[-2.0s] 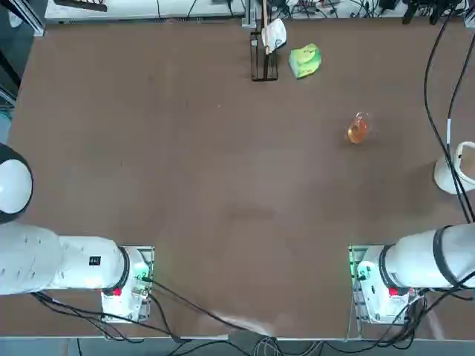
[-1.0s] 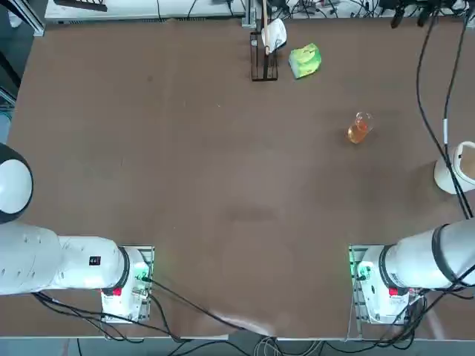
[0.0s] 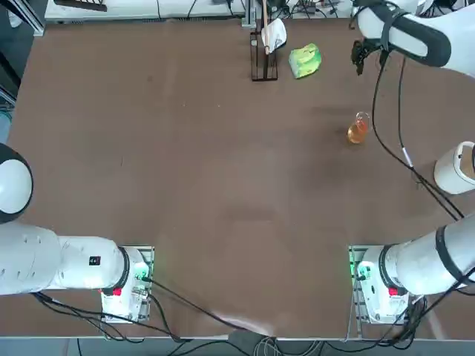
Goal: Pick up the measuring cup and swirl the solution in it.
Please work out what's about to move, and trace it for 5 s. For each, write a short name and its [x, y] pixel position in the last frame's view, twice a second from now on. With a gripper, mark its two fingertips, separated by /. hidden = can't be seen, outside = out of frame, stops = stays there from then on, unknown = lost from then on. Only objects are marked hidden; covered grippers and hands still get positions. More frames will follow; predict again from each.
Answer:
right gripper: [359, 74]/[382, 67] [350, 96]/[372, 90] [348, 103]/[370, 98] [347, 111]/[368, 105] [347, 119]/[367, 113] [350, 121]/[367, 115] [351, 122]/[367, 117] stops

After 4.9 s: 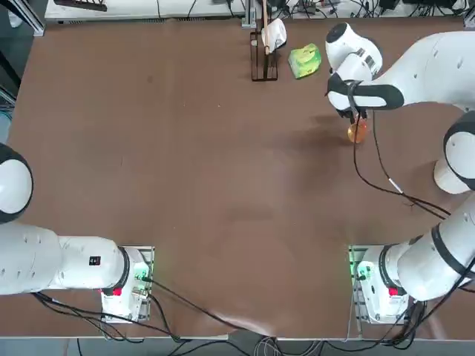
right gripper: [353, 124]/[365, 119] [353, 123]/[364, 118] [353, 122]/[364, 118] [353, 122]/[362, 118] [354, 121]/[361, 118] [355, 120]/[359, 118] [351, 115]/[355, 113] [355, 113]/[360, 111] [361, 113]/[365, 112] [364, 112]/[368, 111] [358, 111]/[362, 110]

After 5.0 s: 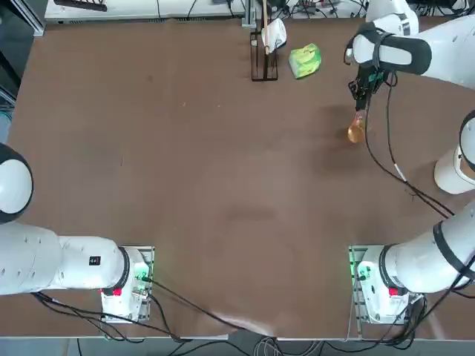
right gripper: [358, 111]/[362, 110] [359, 117]/[364, 116] [366, 117]/[370, 116] [360, 113]/[365, 112] [358, 114]/[363, 113] [362, 119]/[366, 118] [367, 118]/[371, 117] [363, 117]/[367, 116] [360, 116]/[364, 115] [362, 113]/[366, 112] [363, 110]/[368, 110]

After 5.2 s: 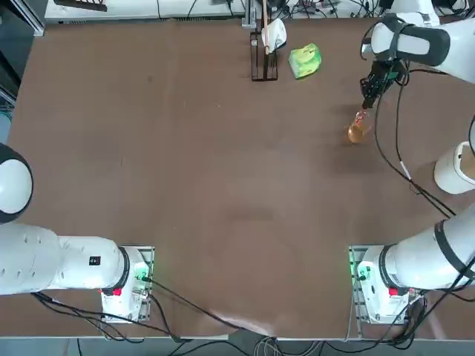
right gripper: [364, 109]/[369, 108] [363, 113]/[367, 113] [367, 116]/[371, 116] [371, 111]/[376, 111] [367, 109]/[371, 108] [363, 113]/[367, 112] [358, 116]/[363, 115] [357, 117]/[365, 115] [356, 117]/[368, 114] [355, 118]/[370, 114] [351, 113]/[372, 107]

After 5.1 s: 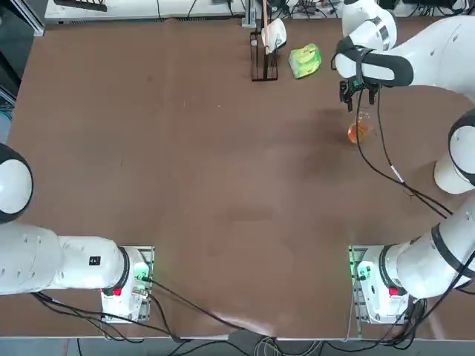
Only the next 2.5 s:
right gripper: [350, 111]/[372, 105] [350, 96]/[373, 90] [358, 74]/[381, 67] [380, 44]/[405, 41] [398, 30]/[424, 29] [407, 22]/[433, 23]

